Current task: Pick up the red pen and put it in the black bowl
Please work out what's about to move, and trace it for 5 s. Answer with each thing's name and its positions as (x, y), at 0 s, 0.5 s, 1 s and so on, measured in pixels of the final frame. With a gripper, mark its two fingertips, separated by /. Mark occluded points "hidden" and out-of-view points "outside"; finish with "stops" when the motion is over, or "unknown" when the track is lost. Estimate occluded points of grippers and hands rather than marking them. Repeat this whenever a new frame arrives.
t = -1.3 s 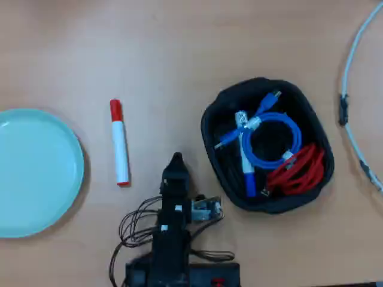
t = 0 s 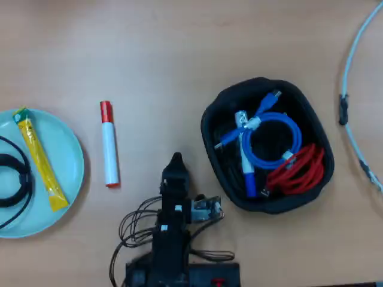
white marker pen with red cap: (109, 144) (113, 143) (117, 143) (121, 142) (118, 143) (115, 143) (114, 143) (115, 143) (117, 143) (115, 143) (122, 144)
black robot gripper: (176, 153)/(180, 153) (171, 141)/(175, 141) (165, 129)/(170, 129) (160, 117)/(165, 117) (140, 126)/(149, 123) (119, 135)/(133, 128) (107, 141)/(124, 132) (108, 142)/(124, 134) (109, 144)/(125, 136) (109, 144)/(123, 139) (115, 143)/(122, 147)

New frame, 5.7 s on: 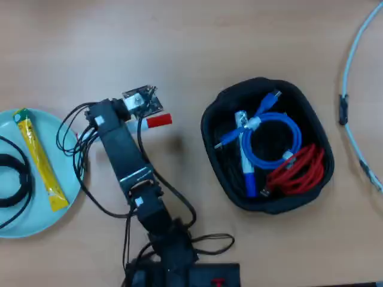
white marker pen with red cap: (124, 128) (148, 115) (197, 107) (231, 114) (249, 126) (248, 129) stops
black robot gripper: (114, 124)/(117, 135) (141, 111)/(142, 122) (189, 100)/(186, 111) (225, 105)/(219, 115) (244, 116)/(237, 125) (245, 116)/(235, 127) (243, 110)/(228, 126) (203, 113)/(197, 125) (180, 141)/(177, 147) (179, 145)/(175, 149) (177, 149)/(174, 151)

